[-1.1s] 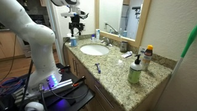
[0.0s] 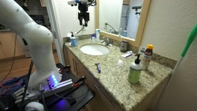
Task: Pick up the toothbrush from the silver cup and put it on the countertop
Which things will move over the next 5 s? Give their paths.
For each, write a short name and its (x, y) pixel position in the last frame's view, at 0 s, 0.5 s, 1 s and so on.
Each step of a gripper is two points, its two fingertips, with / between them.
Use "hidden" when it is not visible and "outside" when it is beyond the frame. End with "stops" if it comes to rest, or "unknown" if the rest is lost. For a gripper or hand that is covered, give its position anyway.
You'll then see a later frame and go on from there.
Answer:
black robot gripper: (81, 25)/(86, 27) (90, 27)/(94, 29) (99, 28)/(102, 31) (110, 31)/(109, 33) (118, 31)/(117, 32) (119, 33)/(118, 35) (120, 36)/(119, 37) (120, 37)/(119, 38) (121, 38)/(118, 40) (121, 39)/(118, 41) (121, 40)/(119, 41)

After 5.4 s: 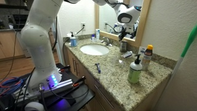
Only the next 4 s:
toothbrush: (122, 43) (123, 37) (124, 31) (124, 28) (121, 36) (122, 43) (127, 49) (129, 52) (129, 52)
silver cup: (123, 47) (125, 47) (127, 48) stops
black robot gripper: (120, 40)/(119, 41) (122, 33)/(121, 34) (123, 27)/(122, 27) (123, 23)/(122, 23) (121, 30)/(120, 29) (122, 38)/(121, 37) (126, 46)/(125, 46) (127, 49)/(126, 49) (127, 49)/(125, 52)

